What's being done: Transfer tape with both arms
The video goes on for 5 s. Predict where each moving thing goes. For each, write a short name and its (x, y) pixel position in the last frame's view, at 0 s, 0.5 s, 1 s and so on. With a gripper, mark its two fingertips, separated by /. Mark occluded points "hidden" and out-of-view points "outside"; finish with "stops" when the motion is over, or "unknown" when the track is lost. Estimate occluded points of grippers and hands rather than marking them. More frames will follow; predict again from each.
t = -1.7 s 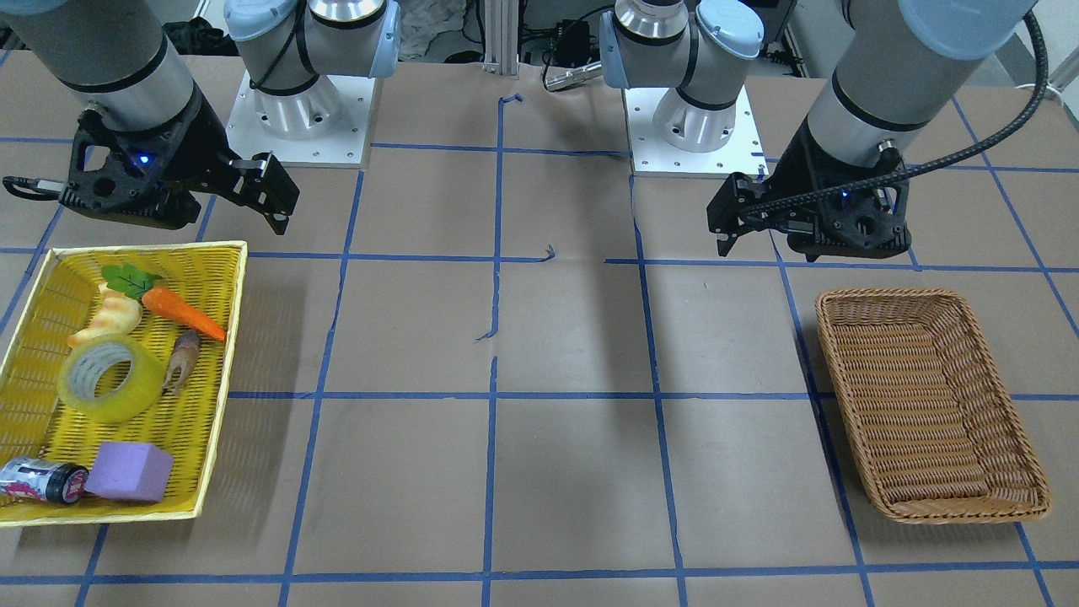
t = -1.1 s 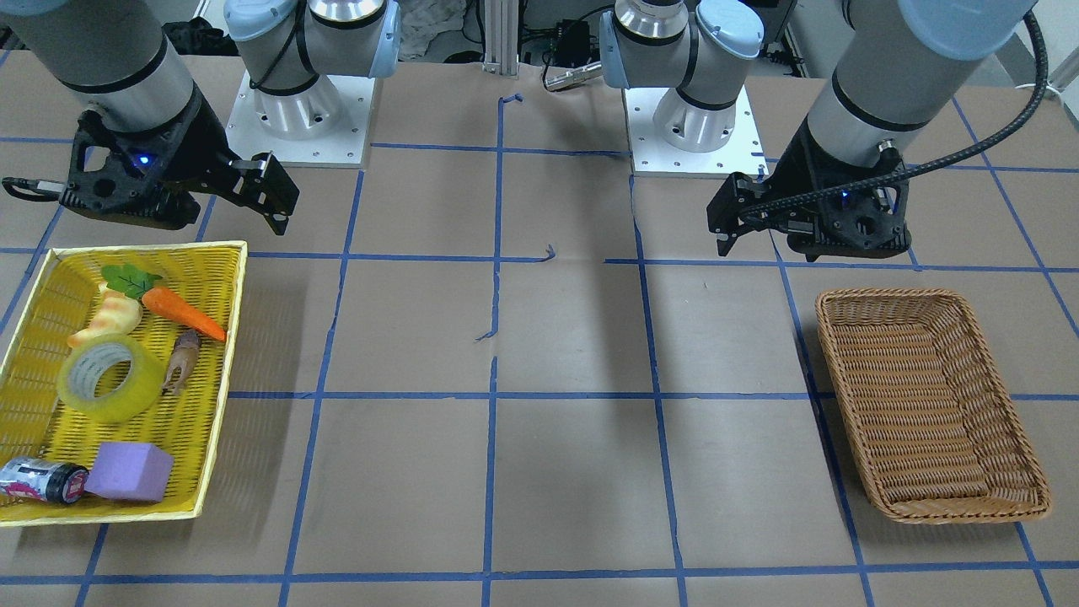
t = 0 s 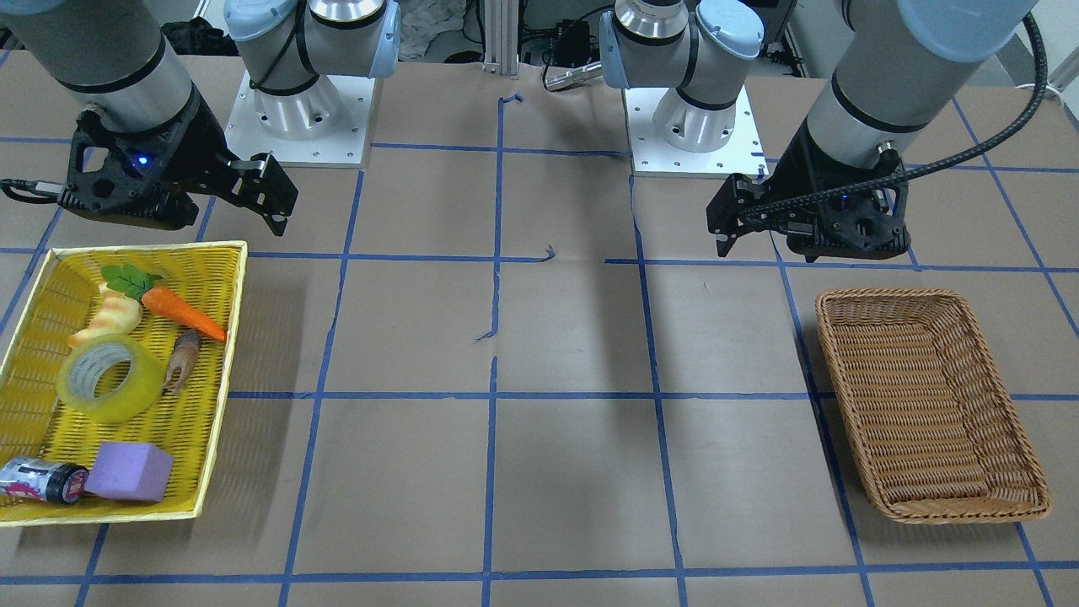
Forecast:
robot's right gripper: (280, 229)/(199, 219) (280, 229)/(199, 220) (276, 233)/(195, 223) (253, 236)/(171, 230) (155, 242)/(72, 250) (148, 295)/(75, 317) (168, 332)/(100, 356) (173, 346)/(112, 367) (173, 349)/(120, 367) (152, 355)/(129, 362) (128, 348)/(112, 353)

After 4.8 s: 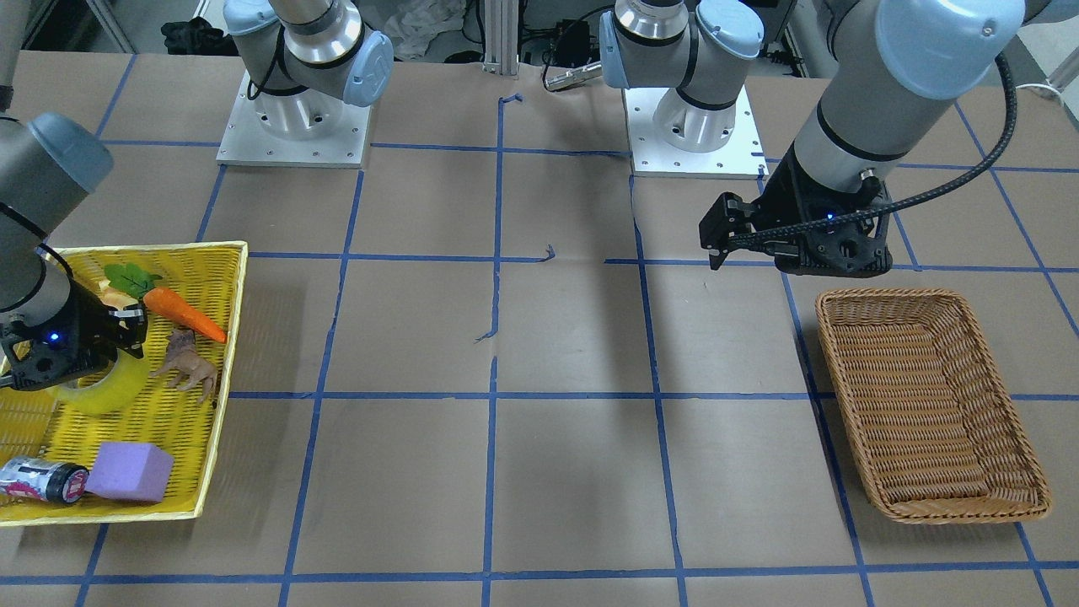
yellow tape roll: (99, 374) (163, 363) (226, 352) (304, 340) (399, 329) (493, 318) (511, 315) (525, 312) (536, 310) stops
robot's left gripper: (792, 269)/(716, 265) (793, 269)/(716, 265) (794, 269)/(717, 265) (794, 271)/(718, 266) (796, 277)/(719, 273) (797, 280)/(721, 275) (794, 280)/(718, 277) (787, 283)/(712, 278) (771, 283)/(698, 277) (718, 275)/(650, 269) (635, 267)/(573, 258)
robot's right gripper: (139, 354)/(124, 359) (110, 328)/(93, 333) (200, 320)/(183, 324) (381, 320)/(366, 322) (485, 305)/(471, 305) (535, 304)/(522, 305) (563, 294)/(551, 294) (578, 293)/(556, 295) (561, 303)/(502, 305) (429, 301)/(361, 297) (316, 297)/(242, 288)

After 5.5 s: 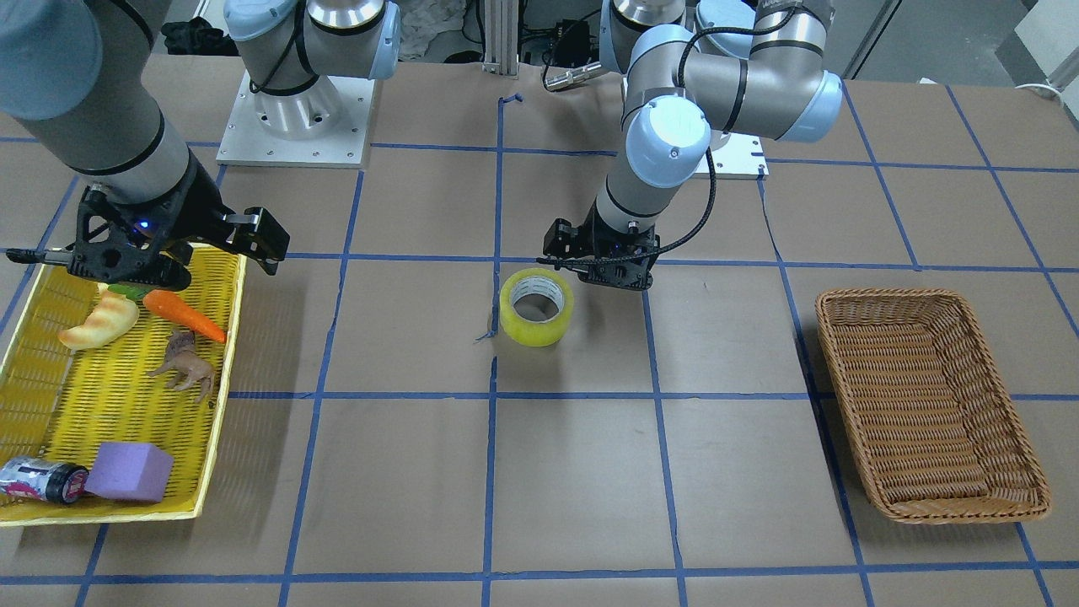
yellow tape roll: (536, 307) (540, 309) (545, 312) (556, 316) (638, 323) (797, 324) (911, 335) (935, 357) (920, 367) (905, 377) (900, 379)
robot's left gripper: (616, 275)/(560, 266) (609, 308)/(554, 299) (603, 319)/(555, 313) (588, 319)/(575, 318) (683, 341)/(669, 339) (869, 348)/(852, 345) (960, 336)/(944, 333) (974, 373)/(958, 371) (940, 380)/(924, 378) (981, 379)/(917, 369) (959, 361)/(889, 356)
robot's right gripper: (273, 267)/(193, 258) (269, 268)/(189, 259) (270, 256)/(189, 248) (271, 245)/(188, 242) (270, 244)/(186, 241) (267, 240)/(183, 236) (269, 236)/(184, 234) (273, 235)/(189, 234) stops

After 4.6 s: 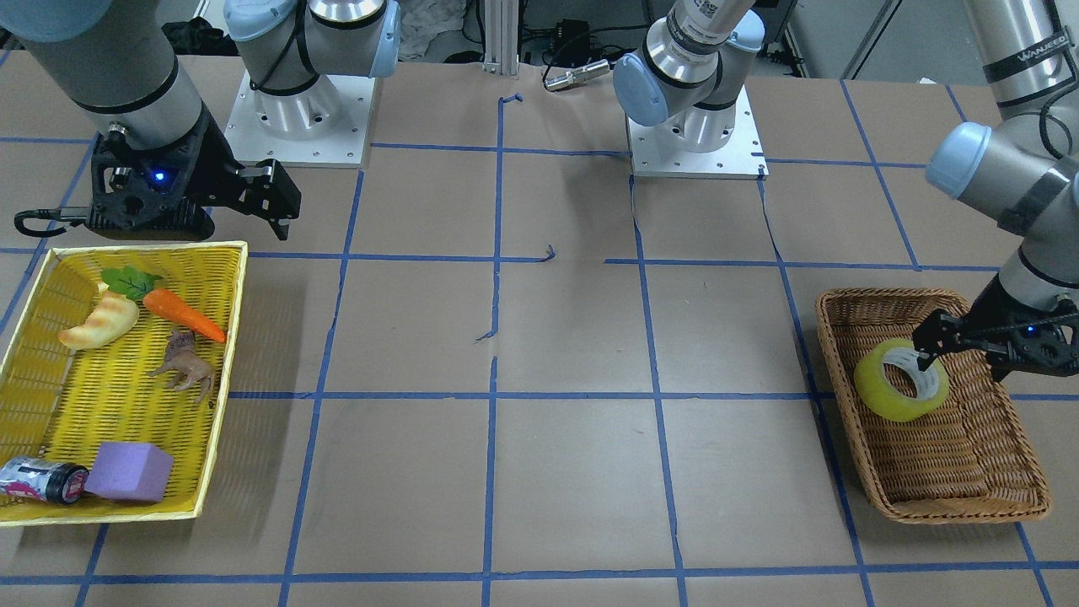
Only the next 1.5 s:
robot's left gripper: (989, 376)/(920, 367) (934, 350)/(865, 348) (824, 305)/(755, 304) (771, 253)/(698, 252)

